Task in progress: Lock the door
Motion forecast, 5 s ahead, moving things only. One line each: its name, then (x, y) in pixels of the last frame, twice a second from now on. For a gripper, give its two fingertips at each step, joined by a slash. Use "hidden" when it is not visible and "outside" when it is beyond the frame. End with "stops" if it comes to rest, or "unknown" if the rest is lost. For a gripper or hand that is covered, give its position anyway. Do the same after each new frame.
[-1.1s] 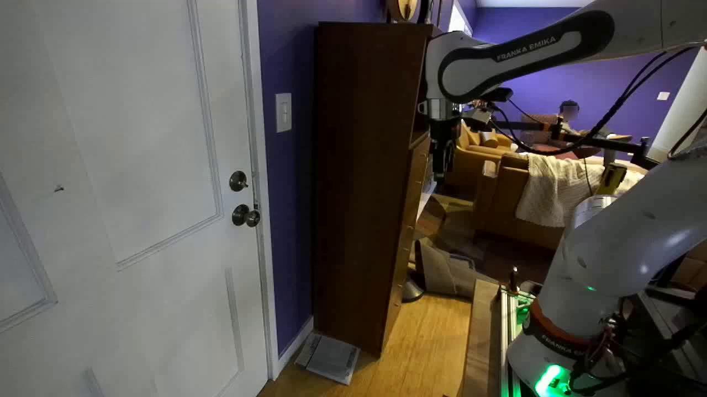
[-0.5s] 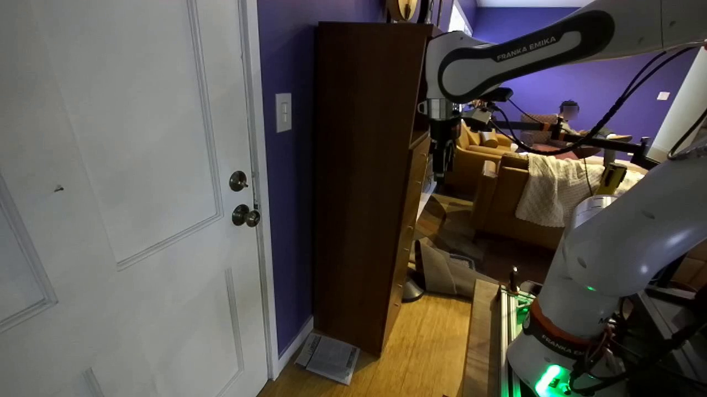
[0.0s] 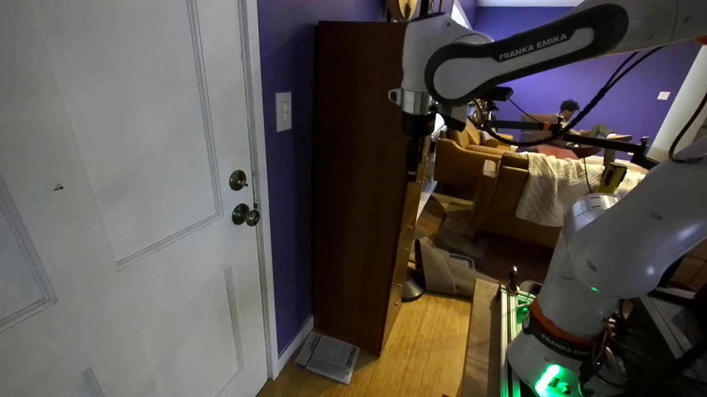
gripper: (417, 163)/(412, 181) (354, 148)/(345, 174) (315, 146)/(304, 173) (311, 147)/(299, 174) (294, 157)/(285, 175) (262, 181)/(261, 184) (246, 184)/(245, 185) (239, 184)/(239, 184) (237, 184)/(236, 184) (236, 183)/(236, 183) (238, 177)/(238, 177)

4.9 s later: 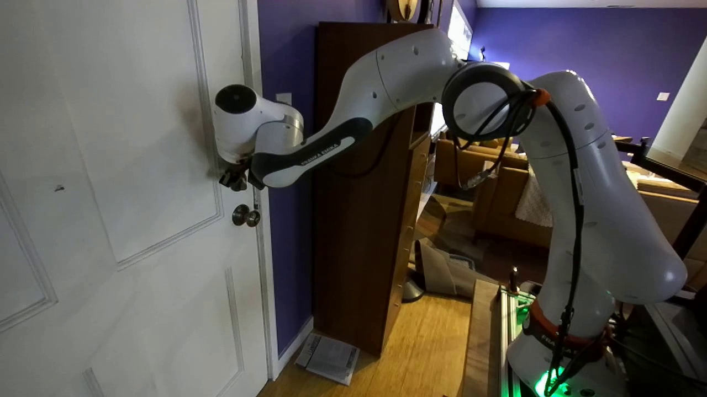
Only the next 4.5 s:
gripper: (238, 179)/(238, 179) (250, 159)/(249, 159) (252, 167)/(251, 167) (249, 177)/(249, 177) (242, 178)/(242, 178) (238, 180)/(238, 180) (239, 178)/(239, 178) (242, 177)/(242, 177) (247, 175)/(247, 175) (261, 183)/(260, 184)

